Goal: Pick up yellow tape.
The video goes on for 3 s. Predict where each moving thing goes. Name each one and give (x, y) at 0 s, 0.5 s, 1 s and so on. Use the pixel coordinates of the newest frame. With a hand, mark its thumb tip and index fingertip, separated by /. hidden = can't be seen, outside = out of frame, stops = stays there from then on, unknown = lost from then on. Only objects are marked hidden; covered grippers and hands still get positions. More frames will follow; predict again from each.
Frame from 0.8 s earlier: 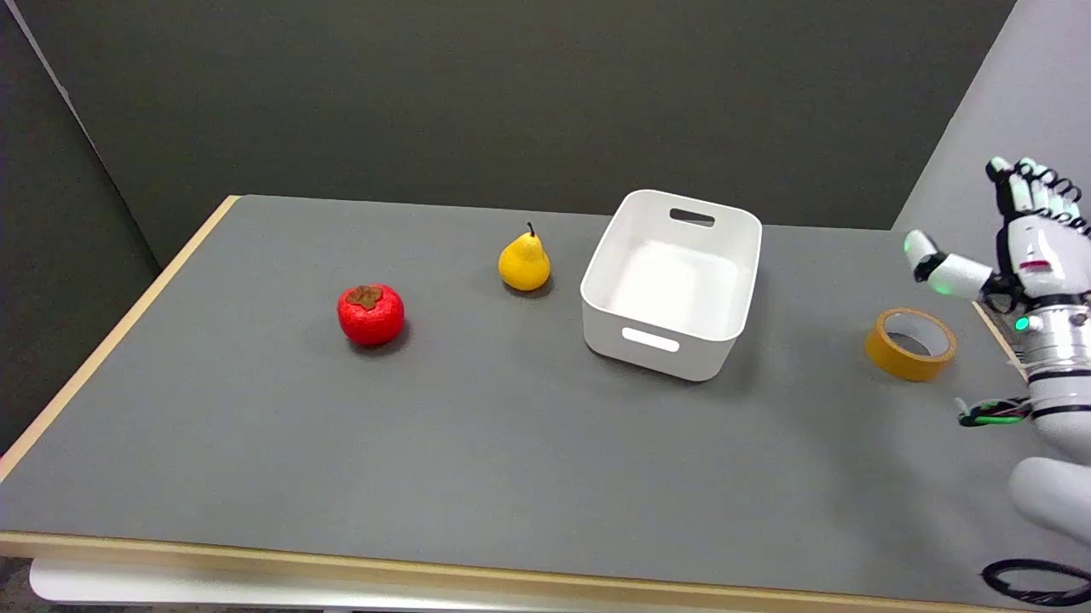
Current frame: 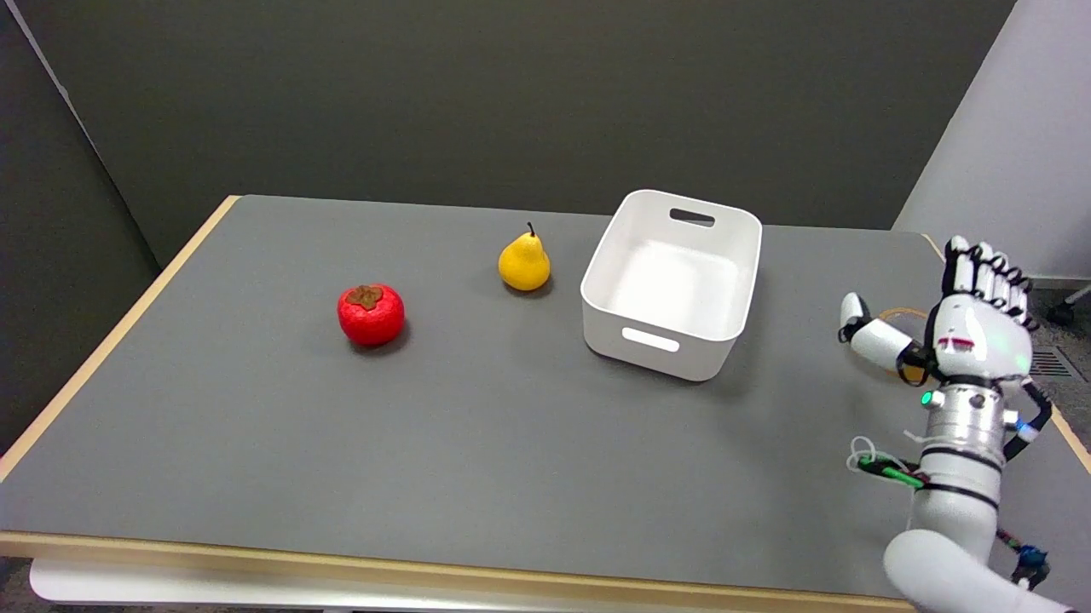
yellow tape roll: (910, 344) (910, 344) (910, 344) (910, 344) (910, 344) (904, 343) (866, 314)
white five-fingered robot hand: (851, 300)/(956, 242) (828, 322)/(924, 276) (836, 331)/(924, 292) (848, 333)/(934, 297) (856, 345)/(933, 305) (855, 346)/(923, 311) (810, 324)/(891, 286)

